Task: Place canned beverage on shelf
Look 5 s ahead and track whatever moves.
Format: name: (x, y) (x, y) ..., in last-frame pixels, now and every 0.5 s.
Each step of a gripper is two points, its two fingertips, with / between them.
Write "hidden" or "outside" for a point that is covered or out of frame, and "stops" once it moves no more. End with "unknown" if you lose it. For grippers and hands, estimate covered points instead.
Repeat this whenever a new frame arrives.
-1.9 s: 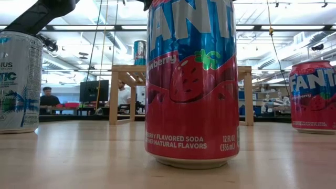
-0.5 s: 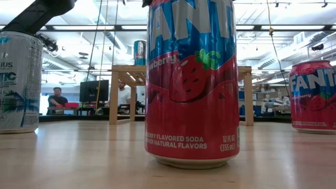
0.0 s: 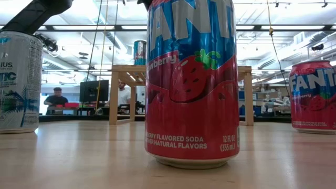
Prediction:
robot's left gripper: (169, 55)/(179, 50) (162, 58)/(172, 55) stops

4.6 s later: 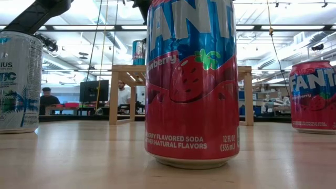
robot's left gripper: (161, 59)/(172, 55) (160, 59)/(172, 55) (161, 58)/(173, 55) (165, 56)/(177, 52) (172, 41)/(184, 35) (171, 17)/(181, 6) outside outside outside outside outside
robot's right gripper: outside/(222, 0) outside/(222, 0) outside/(222, 0) outside/(222, 0) outside/(222, 0) outside outside outside outside outside (279, 16)/(291, 28)

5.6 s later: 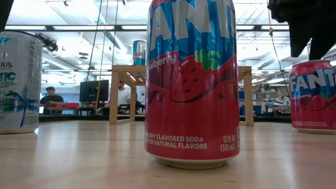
strawberry Fanta can: (314, 97) (315, 97) (317, 92) (303, 65) (262, 37) hidden hidden hidden hidden hidden hidden
robot's left gripper: outside outside outside outside outside (142, 9)/outside stops
robot's right gripper: (289, 52)/(310, 60) (295, 74)/(318, 79) (301, 77)/(318, 81) (292, 40)/(307, 49) (245, 13)/(257, 25) (221, 14)/(230, 24) (200, 28)/(208, 34) (190, 42)/(198, 47) (188, 45)/(195, 51) (186, 48)/(193, 54) (187, 49)/(194, 55)

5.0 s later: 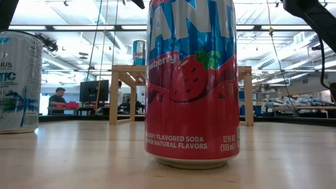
robot's left gripper: (142, 9)/outside (142, 9)/outside (139, 10)/outside (133, 3)/outside outside outside outside outside outside outside outside
robot's right gripper: (187, 49)/(194, 55) (194, 33)/(201, 40) outside/(220, 8) outside (264, 3)/(271, 19) (282, 4)/(281, 31) outside outside outside outside outside

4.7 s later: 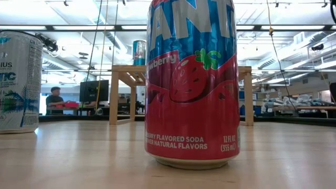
white Celsius can: hidden hidden hidden hidden hidden hidden (260, 24) (231, 23) hidden hidden hidden
robot's left gripper: outside outside outside outside outside outside (131, 4)/outside outside outside stops
robot's right gripper: outside outside outside outside outside outside outside/(250, 8) (226, 9)/(227, 18) (211, 26)/(214, 32) (213, 39)/(215, 45) (210, 42)/(213, 48)

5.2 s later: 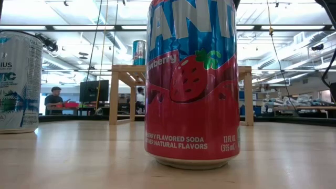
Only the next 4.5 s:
robot's left gripper: outside outside outside outside outside outside (73, 20)/(76, 4) (84, 36)/(86, 22) (89, 45)/(92, 30) (98, 42)/(100, 26)
robot's right gripper: (211, 42)/(213, 48) (211, 43)/(214, 49) (211, 37)/(214, 43) (215, 16)/(219, 23) outside/(230, 6) outside outside outside/(261, 6) (249, 8)/(241, 34) outside/(216, 27)

